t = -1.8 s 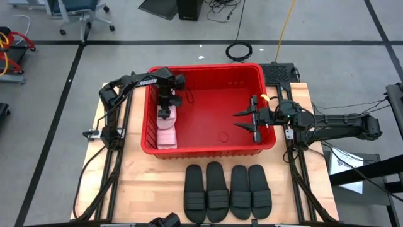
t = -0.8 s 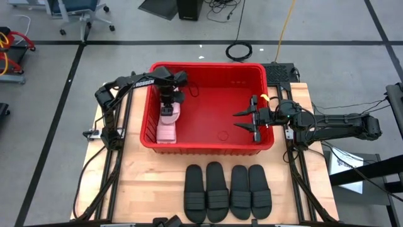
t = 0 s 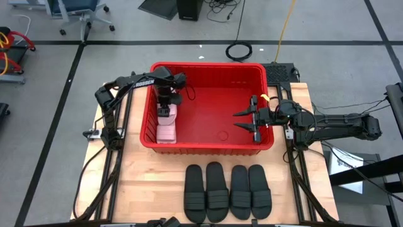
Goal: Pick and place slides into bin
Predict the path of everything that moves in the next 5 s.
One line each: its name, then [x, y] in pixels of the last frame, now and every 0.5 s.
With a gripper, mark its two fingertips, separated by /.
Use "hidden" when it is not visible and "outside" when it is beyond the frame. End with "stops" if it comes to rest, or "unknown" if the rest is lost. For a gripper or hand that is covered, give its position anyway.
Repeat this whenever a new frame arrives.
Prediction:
robot's left gripper: [164, 110]/[163, 116] [163, 106]/[163, 113] [163, 102]/[162, 109] [163, 102]/[162, 109] [165, 106]/[165, 112] [163, 104]/[163, 114] [165, 95]/[165, 105] [174, 87]/[175, 99] [187, 117]/[184, 130] [189, 157]/[183, 170] [197, 173]/[192, 186]
robot's right gripper: [236, 122]/[236, 114] [236, 122]/[236, 114] [236, 122]/[236, 114] [236, 122]/[236, 114] [236, 122]/[236, 114] [236, 122]/[236, 114] [236, 122]/[236, 114] [238, 123]/[237, 116] [243, 136]/[240, 128] [247, 148]/[243, 140] [250, 155]/[246, 147]

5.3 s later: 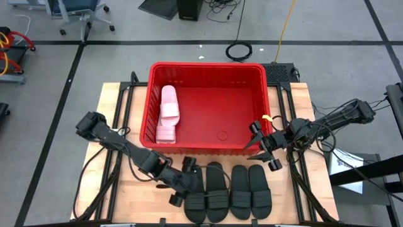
black slide: [195, 194] [195, 194] [195, 194] [195, 194] [195, 194] [195, 194] [195, 194] [195, 194] [195, 192] [195, 189] [194, 178]
robot's left gripper: [200, 179]/[196, 192] [200, 187]/[198, 199] [199, 189]/[199, 201] [198, 191]/[198, 203] [197, 194]/[198, 206] [198, 197]/[198, 208] [198, 201]/[198, 204] [198, 202]/[198, 203] [196, 204]/[196, 204] [196, 204]/[196, 204] [196, 197]/[196, 197]
robot's right gripper: [251, 157]/[247, 149] [253, 161]/[249, 153] [254, 161]/[249, 153] [256, 164]/[252, 156] [257, 164]/[252, 156] [257, 164]/[252, 156] stops

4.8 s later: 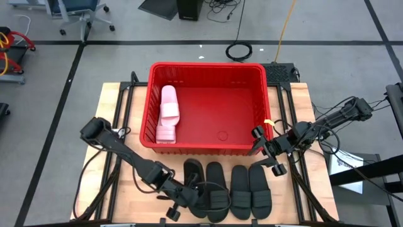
black slide: [196, 188] [190, 163] [178, 125] [169, 97] [165, 78] [184, 93] [203, 108] [201, 115] stops
robot's left gripper: [197, 203]/[196, 203] [191, 179]/[190, 180] [182, 139]/[181, 141] [176, 106]/[176, 109] [174, 85]/[174, 88] [187, 97]/[187, 99] [192, 102]/[192, 104] [193, 104]/[192, 106] [199, 104]/[199, 106] [204, 104]/[203, 108] [202, 113]/[202, 118]
robot's right gripper: [255, 162]/[250, 154] [254, 162]/[250, 154] [245, 153]/[243, 145] [239, 141]/[239, 133] [236, 127]/[236, 119] [237, 127]/[236, 119] [240, 130]/[239, 123] stops

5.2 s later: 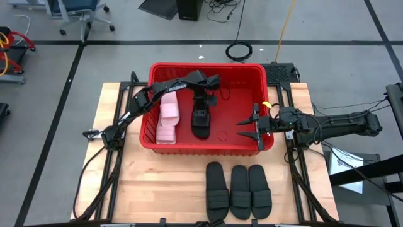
black slide: [201, 116] [200, 117] [197, 120] stops
robot's left gripper: [202, 114]/[201, 119] [199, 117]/[199, 117] [197, 117]/[197, 117] [193, 117]/[193, 117] [194, 119]/[194, 119] [193, 118]/[193, 118] [193, 116]/[192, 119] [192, 107]/[191, 113] [191, 103]/[191, 111] [197, 120]/[196, 128] [204, 145]/[202, 155]
robot's right gripper: [239, 131]/[239, 124] [239, 130]/[239, 123] [239, 117]/[240, 110] [239, 112]/[241, 106] [239, 110]/[241, 103] [239, 110]/[241, 104] [239, 110]/[241, 104] [239, 110]/[241, 103] [240, 109]/[242, 103] [245, 122]/[245, 114] [246, 131]/[246, 123]

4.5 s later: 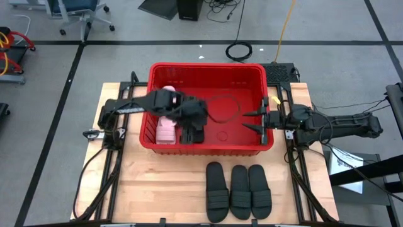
robot's left gripper: [197, 120]/[196, 128] [204, 145]/[202, 155] [212, 166]/[211, 176] [215, 176]/[214, 185] [218, 185]/[217, 193] [216, 193]/[215, 201] [217, 200]/[214, 208] [217, 201]/[215, 207] [216, 204]/[216, 204] [214, 205]/[214, 205] [210, 202]/[210, 203]
robot's right gripper: [245, 122]/[245, 114] [246, 131]/[246, 123] [246, 139]/[245, 131] stops

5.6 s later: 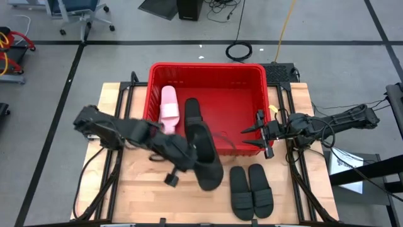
black slide: [204, 156] [189, 100] [187, 95] [187, 95] [187, 97] [188, 101] [189, 105] [190, 109] [188, 106] stops
robot's left gripper: [200, 170]/[200, 170] [188, 114]/[188, 114] [180, 83]/[179, 83] [181, 91]/[181, 91] [186, 99]/[186, 100] [187, 108]/[187, 109] [188, 107]/[188, 108] [187, 109]/[187, 113] [187, 103]/[187, 110] [190, 96]/[189, 105] [194, 82]/[195, 92]
robot's right gripper: [246, 139]/[244, 132] [243, 132]/[243, 125] [242, 119]/[243, 112] [242, 110]/[243, 103] stops

